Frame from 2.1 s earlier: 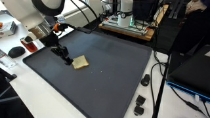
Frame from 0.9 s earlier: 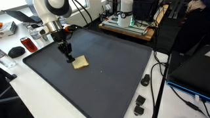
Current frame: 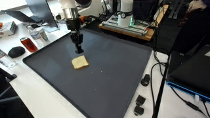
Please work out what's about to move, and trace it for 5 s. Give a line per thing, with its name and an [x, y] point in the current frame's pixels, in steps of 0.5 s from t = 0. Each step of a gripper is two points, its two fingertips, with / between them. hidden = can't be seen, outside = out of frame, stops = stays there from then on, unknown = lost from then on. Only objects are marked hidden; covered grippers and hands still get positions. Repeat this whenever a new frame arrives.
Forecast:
small black block: [79, 51] [84, 50] [86, 48] [82, 45] [79, 49] [78, 56] [78, 60] [79, 62] stops
gripper: [79, 49]/[80, 50] [86, 48]/[87, 49] [86, 46]/[88, 46] [81, 42]/[83, 42] [77, 45]/[79, 46] [77, 54]/[79, 55] [77, 57]/[79, 58] [78, 60]/[80, 61] stops

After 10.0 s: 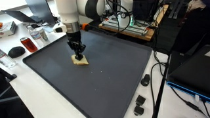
small black block: [79, 57] [78, 55] [77, 52] [76, 52] [76, 55] [76, 59] [75, 62] [72, 63] [70, 64] [68, 64] [66, 65]
gripper: [78, 55]/[80, 56] [79, 52]/[81, 53] [76, 49]/[78, 50] [76, 49]/[78, 51] [78, 55]/[80, 57] [75, 57]/[77, 59] [71, 59]/[73, 61] [70, 60]/[72, 62] [68, 61]/[70, 63] [66, 62]/[68, 63] [64, 62]/[66, 63]

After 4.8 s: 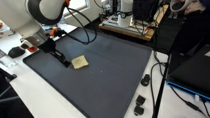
small black block: [67, 64] [64, 65] [64, 66] [65, 63] [67, 59] [68, 56] [69, 54] [71, 53] [74, 52] [74, 51] [75, 49]
gripper: [65, 62]/[67, 63] [62, 63]/[64, 64] [63, 64]/[64, 64] [63, 61]/[65, 61] [67, 57]/[69, 57] [67, 54]/[68, 54] [68, 52]/[69, 52] [71, 51]/[72, 51] [74, 51]/[75, 51] [75, 49]/[77, 51] [73, 46]/[75, 47]

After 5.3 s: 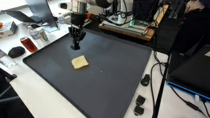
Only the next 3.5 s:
small black block: [75, 47] [79, 46] [80, 50] [82, 54] [83, 57] [83, 59] stops
gripper: [75, 45]/[77, 46] [78, 44]/[80, 45] [80, 44]/[82, 45] [81, 50]/[83, 51] [82, 55]/[84, 56] [82, 57]/[84, 58] stops

